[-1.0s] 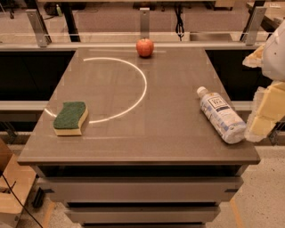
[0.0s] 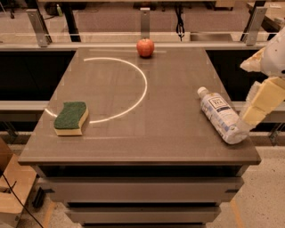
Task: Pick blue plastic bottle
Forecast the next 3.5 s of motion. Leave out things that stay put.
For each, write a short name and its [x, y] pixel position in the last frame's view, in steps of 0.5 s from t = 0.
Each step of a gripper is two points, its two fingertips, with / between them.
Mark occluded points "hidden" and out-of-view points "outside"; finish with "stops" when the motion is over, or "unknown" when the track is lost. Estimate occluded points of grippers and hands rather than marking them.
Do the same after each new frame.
clear plastic bottle with blue label: [223, 117] [223, 117] [223, 117] [223, 117] [223, 117] [224, 118] [222, 111] [216, 94]
robot gripper: [238, 127]/[241, 66] [225, 121]/[232, 71] [222, 122]/[232, 73] [207, 127]/[219, 87] [202, 129]/[211, 96] [201, 129]/[205, 104] [199, 122]/[201, 98] [195, 105]/[198, 82]

